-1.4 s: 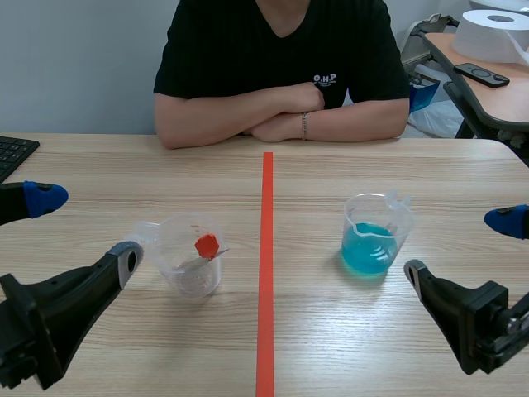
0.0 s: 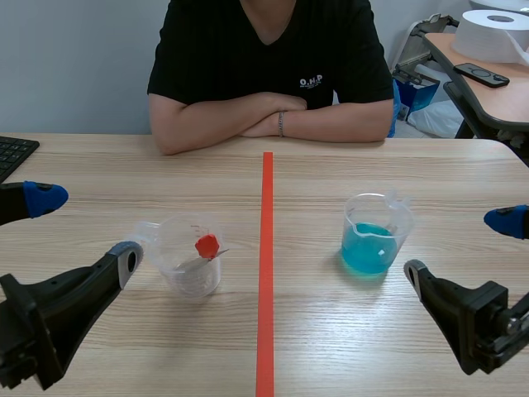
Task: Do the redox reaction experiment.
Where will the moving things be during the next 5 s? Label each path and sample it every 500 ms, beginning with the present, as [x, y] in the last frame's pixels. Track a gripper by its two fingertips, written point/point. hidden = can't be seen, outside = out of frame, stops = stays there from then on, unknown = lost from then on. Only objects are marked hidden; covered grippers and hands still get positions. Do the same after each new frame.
metal plate with red clip: [201, 259] [201, 259] [201, 259] [201, 259] [201, 259] [201, 259] [201, 259] [201, 259] [201, 256] [201, 251] [200, 246]
robot's left gripper: [62, 198]/[129, 243] [62, 198]/[129, 243] [62, 198]/[129, 243] [61, 199]/[129, 244] [24, 267]/[78, 318] outside outside stops
robot's right gripper: [415, 264]/[488, 219] [411, 255]/[484, 209] [406, 260]/[467, 190] [386, 269]/[430, 182] [335, 285]/[371, 186] [320, 286]/[355, 187] [316, 286]/[353, 189] [280, 273]/[317, 192] [201, 275]/[235, 192] [210, 245]/[225, 210] [210, 224]/[211, 221]

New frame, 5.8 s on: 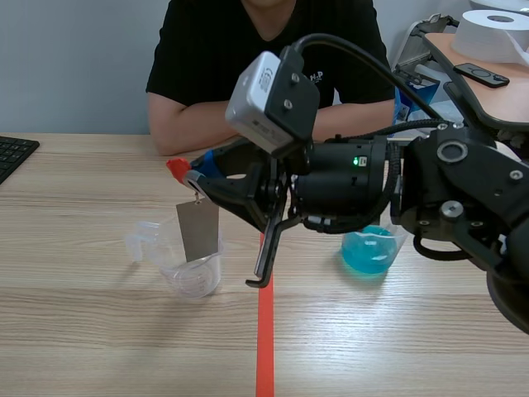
metal plate with red clip: [196, 219] [203, 162] [272, 114] [388, 97] [428, 107] [425, 114] [415, 123] stops
robot's left gripper: outside outside outside outside outside outside outside outside [106, 200]/[106, 200] [215, 187]/[215, 187] [279, 183]/[279, 183]
robot's right gripper: [192, 176]/[193, 174] [204, 97]/[205, 95] [295, 11]/[296, 9] outside [470, 12]/[471, 11] [463, 24]/[464, 24] [452, 34]/[453, 34] stops

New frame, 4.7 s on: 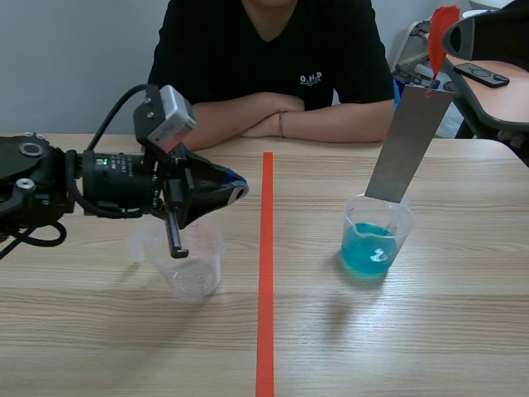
robot's left gripper: [245, 186]/[245, 186] [295, 187]/[295, 187] [367, 185]/[367, 185] [370, 175]/[370, 175] [352, 173]/[352, 173] [352, 173]/[352, 173] [351, 173]/[351, 173] [351, 173]/[351, 173] [279, 160]/[279, 160] [111, 159]/[111, 159] [0, 320]/[0, 320]

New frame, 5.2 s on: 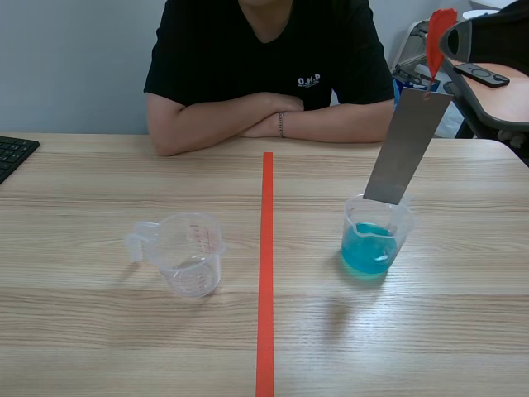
metal plate with red clip: [412, 126] [412, 126] [407, 141] [398, 179] [390, 199] [388, 203] [388, 203] [388, 203] [388, 203] [394, 182] [404, 147]
robot's right gripper: [449, 37]/[450, 37] [449, 37]/[450, 37] [441, 57]/[442, 56] [416, 116]/[417, 116] [402, 146]/[403, 146] [401, 148]/[402, 147] [401, 148]/[402, 147] [401, 148]/[402, 147] [401, 148]/[402, 147] [413, 127]/[414, 126] [435, 69]/[437, 69]

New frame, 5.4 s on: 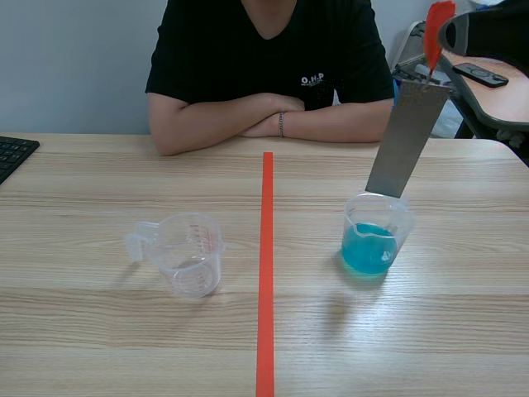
metal plate with red clip: [412, 119] [411, 114] [410, 108] stops
robot's left gripper: outside outside outside outside [85, 159]/[85, 159] [228, 153]/[228, 153] [301, 168]/[301, 168] [340, 164]/[340, 164] stops
robot's right gripper: [447, 29]/[448, 29] [450, 11]/[451, 10] stops

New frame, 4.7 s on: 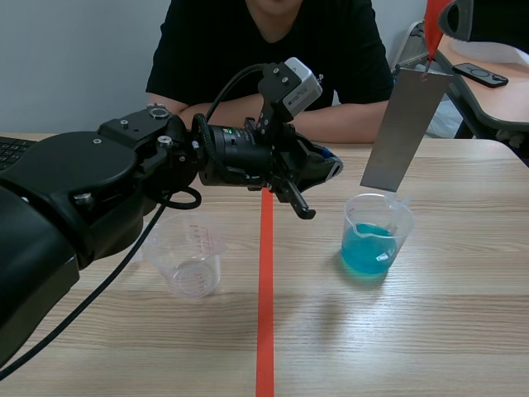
metal plate with red clip: [408, 109] [408, 109] [408, 109] [408, 112] [406, 117] [401, 140] [391, 174] [391, 190] [393, 198] stops
robot's left gripper: [338, 165]/[338, 165] [332, 160]/[332, 160] [162, 124]/[162, 124] outside outside outside outside stops
robot's right gripper: [449, 13]/[450, 12] [449, 13]/[450, 12] [449, 13]/[450, 12] [449, 13]/[450, 12] [441, 26]/[442, 25] [431, 62]/[432, 62] [410, 112]/[411, 111] [410, 144]/[411, 143] stops

